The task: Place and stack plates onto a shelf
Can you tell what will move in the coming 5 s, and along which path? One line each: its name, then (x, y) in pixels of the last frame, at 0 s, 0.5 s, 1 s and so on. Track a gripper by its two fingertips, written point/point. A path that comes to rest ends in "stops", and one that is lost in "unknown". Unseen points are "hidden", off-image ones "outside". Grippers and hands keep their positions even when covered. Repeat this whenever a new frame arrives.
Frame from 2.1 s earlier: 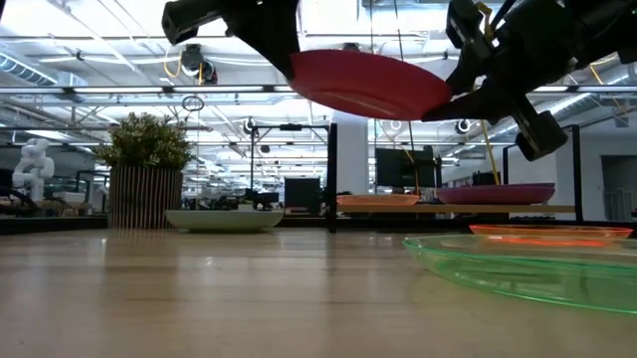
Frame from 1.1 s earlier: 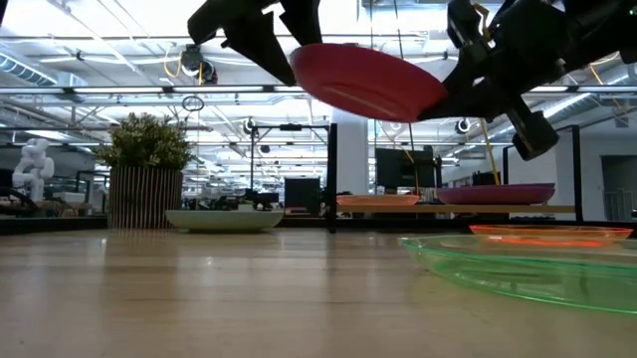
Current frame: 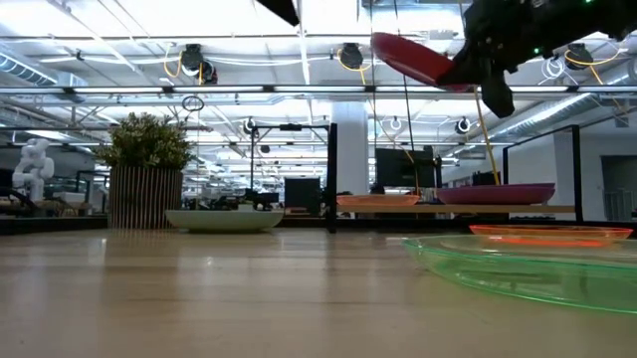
red plate: (422, 63) (440, 100) (459, 127) (478, 153) (493, 175) (493, 177) (493, 178) (494, 184) stops
robot's left gripper: (285, 13)/(298, 25) (259, 77)/(269, 97) (245, 103)/(255, 126) (250, 105)/(260, 127) (250, 105)/(260, 127) (249, 112)/(261, 131) (254, 115)/(266, 132) (254, 118)/(266, 133) (249, 130)/(259, 145) (272, 121)/(279, 129) (287, 99)/(292, 101)
robot's right gripper: (441, 78)/(441, 77) (453, 108)/(453, 107) (470, 155)/(470, 155) (485, 168)/(485, 166) (493, 171)/(492, 169) (490, 176)/(489, 173) (479, 161)/(478, 152) (469, 143)/(468, 134) (455, 119)/(453, 113) stops

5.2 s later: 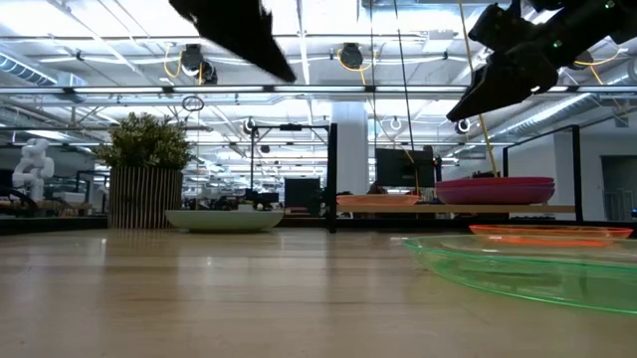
transparent green plate: (545, 271) (545, 271) (545, 271) (545, 271) (549, 270) (550, 268) (550, 266) (560, 266) stops
robot's left gripper: (296, 82)/(294, 81) (378, 74)/(341, 106) (413, 175)/(362, 247) (428, 201)/(387, 257) (446, 227)/(416, 266) (436, 242)/(419, 263) (428, 250)/(410, 269) (449, 231)/(431, 250) (464, 197)/(445, 215) (457, 204)/(437, 223) (488, 229)/(465, 254)
robot's right gripper: (456, 115)/(453, 115) (462, 112)/(457, 115) (468, 102)/(462, 108) (463, 92)/(456, 99) stops

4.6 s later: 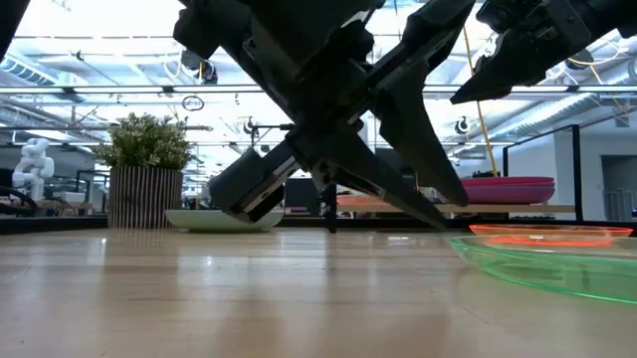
transparent green plate: (564, 266) (560, 267) (554, 265) (551, 264) (553, 264) (559, 237) (544, 195) (492, 156) (440, 116) (412, 117) (396, 134)
robot's left gripper: (461, 200)/(442, 219) (492, 221)/(471, 247) (480, 173)/(460, 198) (446, 205)/(422, 229) (452, 238)/(427, 261) (452, 247)/(451, 248) (451, 189)/(451, 189) (434, 131)/(433, 132) (412, 122)/(412, 122) (398, 124)/(398, 124) (390, 142)/(390, 142)
robot's right gripper: (463, 94)/(457, 100) (464, 94)/(457, 100) (464, 94)/(457, 100) (463, 92)/(456, 99) (463, 93)/(456, 98) (462, 91)/(455, 97) (459, 83)/(453, 89) (471, 33)/(463, 44) (475, 11)/(466, 19) (462, 9)/(458, 10) (460, 1)/(456, 1)

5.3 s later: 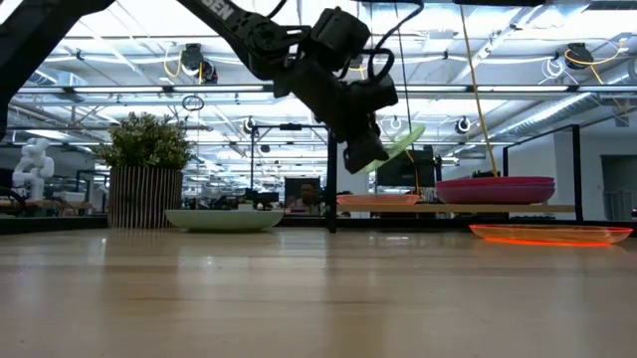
transparent green plate: (390, 151) (387, 153) (384, 156) (381, 158) (381, 160) (381, 165) (381, 169) (379, 175) (375, 180) (368, 191) (365, 198)
robot's left gripper: (387, 156)/(387, 156) (380, 164)/(380, 164) (381, 163)/(382, 164) (382, 166)/(383, 167) (378, 172)/(379, 173) (377, 177)/(378, 178) (382, 180)/(383, 182) (383, 171)/(383, 172) (380, 171)/(380, 173) (377, 166)/(382, 174) (376, 151)/(383, 159)

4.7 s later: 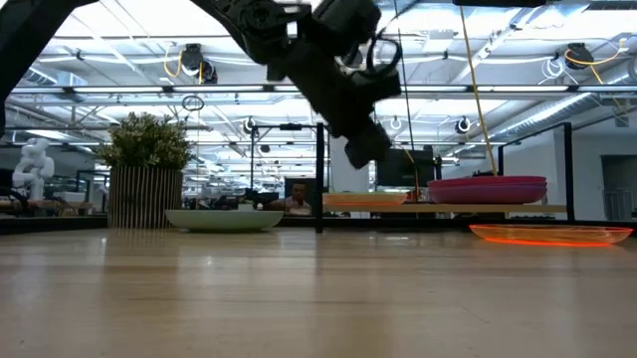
robot's left gripper: (379, 150)/(385, 159) (374, 166)/(379, 172) (376, 154)/(379, 159) (342, 159)/(346, 163) (310, 212)/(312, 217) (302, 216)/(305, 220) (317, 215)/(319, 218) (313, 218)/(315, 222) (277, 157)/(279, 159) (230, 193)/(232, 198) (212, 216)/(212, 233)
robot's right gripper: (460, 3)/(456, 3) (461, 4)/(456, 4) (461, 6)/(457, 6) (440, 50)/(439, 49) (399, 117)/(399, 116) (384, 184)/(384, 183) (388, 200)/(388, 200) (392, 192)/(392, 192) (395, 161)/(395, 161) (428, 100)/(428, 100) (463, 112)/(463, 112)

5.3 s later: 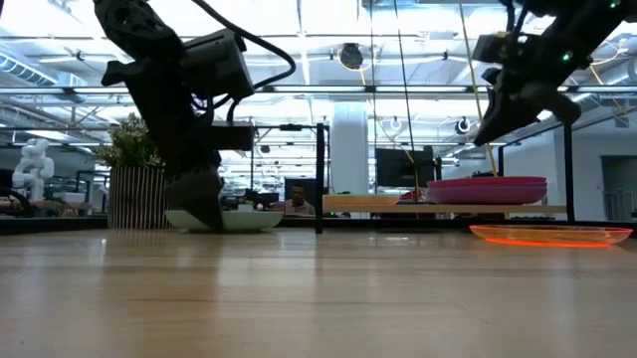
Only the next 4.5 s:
opaque pale green plate: (224, 220) (224, 220) (224, 219) (220, 216) (231, 182) (261, 113) (308, 55) (348, 42) (374, 55) (374, 64)
robot's left gripper: (221, 216)/(223, 232) (218, 215)/(217, 232) (216, 210)/(214, 224) (206, 227)/(205, 230) (229, 201)/(229, 202) (251, 121)/(251, 122) (290, 60)/(290, 60) (337, 60)/(337, 61) (360, 79)/(360, 80) (356, 80)/(356, 81)
robot's right gripper: (480, 137)/(480, 137) (480, 153)/(480, 153) (478, 156)/(478, 156) (477, 156)/(477, 156) (471, 151)/(471, 151) (465, 131)/(465, 131) (429, 46)/(429, 46) (405, 13)/(405, 11) (407, 20)/(407, 11) (410, 44)/(408, 32)

